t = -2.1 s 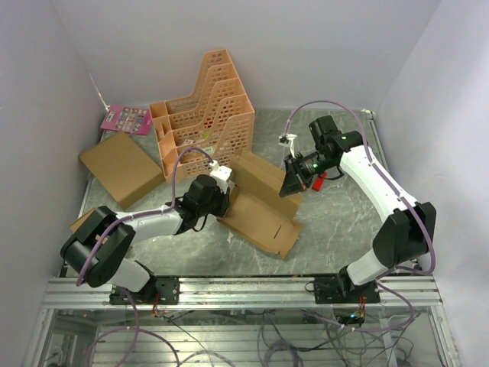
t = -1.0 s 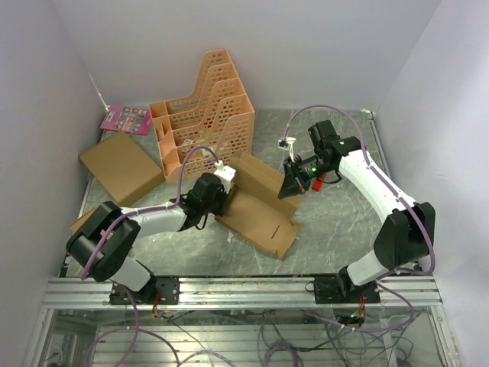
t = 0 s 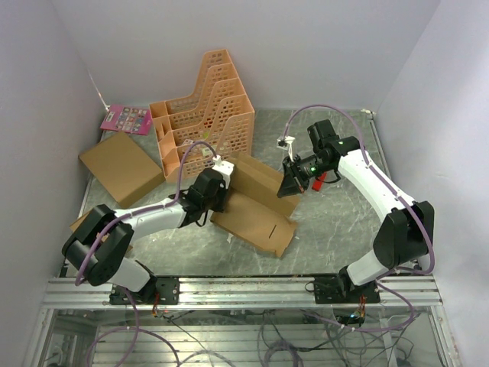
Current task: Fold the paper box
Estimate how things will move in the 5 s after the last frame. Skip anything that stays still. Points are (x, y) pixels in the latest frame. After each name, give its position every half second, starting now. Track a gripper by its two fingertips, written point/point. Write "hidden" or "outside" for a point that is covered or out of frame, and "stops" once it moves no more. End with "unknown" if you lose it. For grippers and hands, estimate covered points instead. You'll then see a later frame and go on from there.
robot's left gripper: (223, 199)/(223, 199) (218, 198)/(225, 201) (210, 203)/(223, 207) (207, 206)/(218, 209) (216, 209)/(216, 209) (210, 204)/(224, 209) (203, 185)/(225, 191) (214, 170)/(232, 183) (235, 180)/(236, 181) (234, 184)/(234, 184) (222, 188)/(222, 188)
robot's right gripper: (278, 195)/(278, 195) (278, 195)/(278, 195) (278, 195)/(278, 195) (278, 195)/(279, 195) (278, 194)/(278, 194) (279, 194)/(280, 193) (285, 188)/(286, 187) (283, 181)/(283, 180) (283, 185)/(283, 184) (285, 180)/(286, 168) (309, 184)/(318, 170)

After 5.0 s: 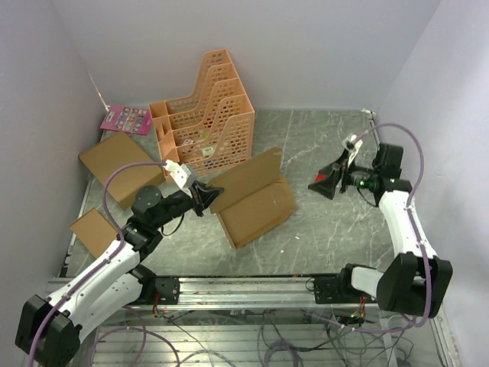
open brown cardboard box: (253, 197) (253, 195) (254, 193) (254, 191) (254, 186) (256, 181) (258, 175) (258, 182) (256, 191) (255, 194) (253, 195)
robot's left gripper: (222, 188)/(222, 188) (222, 186)/(222, 186) (224, 186)/(224, 186) (224, 185)/(224, 185) (225, 177)/(225, 177) (227, 174)/(227, 174) (232, 167)/(232, 167) (234, 172)/(234, 172) (234, 182)/(234, 182) stops
robot's right gripper: (308, 185)/(318, 171) (299, 189)/(306, 178) (292, 186)/(296, 180) (292, 189)/(292, 187) (293, 184)/(293, 183) (291, 184)/(292, 183) (291, 178)/(291, 178) (286, 179)/(286, 178) (283, 187)/(284, 186) (281, 191)/(282, 190) (276, 194)/(280, 187)

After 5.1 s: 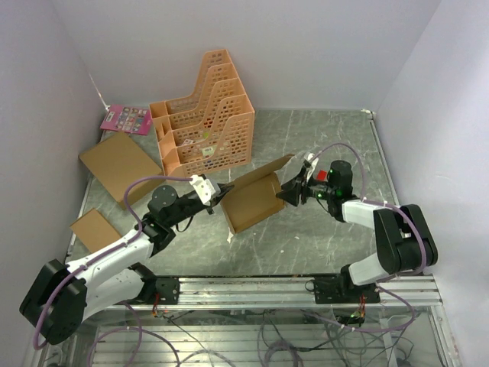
robot's right gripper: (276, 194)/(280, 187) (275, 193)/(277, 186) (276, 191)/(276, 189) (278, 189)/(278, 189) (277, 190)/(279, 189) (275, 192)/(277, 190) (274, 190)/(276, 188) (273, 189)/(275, 186) (272, 188)/(274, 185) (273, 186)/(273, 185) (272, 183)/(273, 182)

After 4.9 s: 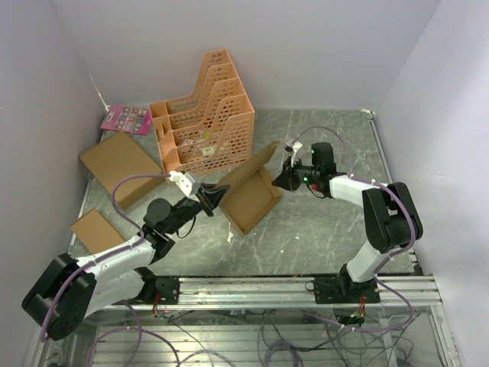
open brown cardboard box: (249, 190) (250, 202) stops
robot's right gripper: (273, 183)/(273, 182) (274, 194)/(275, 193) (273, 197)/(275, 196) (271, 198)/(272, 197) (270, 198)/(272, 195) (271, 195)/(272, 194) (268, 197)/(271, 193) (270, 192)/(271, 191) (272, 194)/(276, 189) (277, 196)/(278, 194) (273, 198)/(277, 191)

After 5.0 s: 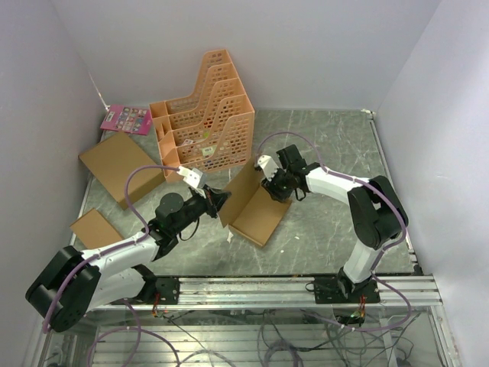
open brown cardboard box: (254, 203) (254, 203) (255, 203) (256, 204) (259, 205) (262, 210) stops
robot's left gripper: (231, 193)/(231, 193) (232, 193)/(232, 193) (232, 194)/(232, 194) (237, 190)/(237, 190) (245, 191)/(245, 191) (247, 193)/(247, 193) (248, 191)/(248, 191) (237, 182)/(244, 192) (204, 187)/(222, 197) (206, 201)/(222, 208) (210, 200)/(226, 209)
robot's right gripper: (273, 198)/(277, 191) (272, 192)/(273, 191) (275, 192)/(282, 183) (293, 193)/(304, 170) (294, 178)/(297, 160) (292, 192)/(293, 180) (293, 186)/(293, 183) stops

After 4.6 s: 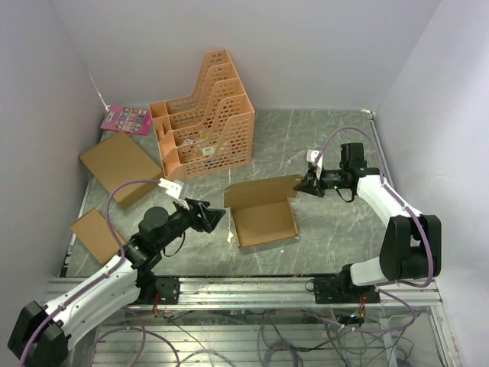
open brown cardboard box: (262, 209) (262, 209) (262, 209) (262, 210) (263, 210) (263, 209) (262, 208) (260, 200) (258, 189) (256, 182) (256, 186)
robot's left gripper: (209, 203)/(224, 210) (210, 197)/(227, 207) (221, 191)/(231, 197) (227, 194)/(232, 197) (232, 194)/(232, 194) (231, 194)/(231, 194) (231, 192)/(231, 192) (226, 176)/(226, 176) (228, 171)/(228, 171) (228, 160)/(228, 160) (227, 168)/(227, 168)
robot's right gripper: (294, 188)/(294, 187) (294, 188)/(294, 187) (293, 188)/(294, 187) (293, 188)/(294, 187) (293, 189)/(294, 187) (294, 189)/(295, 183) (295, 183)/(295, 182) (288, 170)/(288, 170) (284, 166)/(285, 166) (283, 160)/(284, 160) (281, 168)/(282, 168)

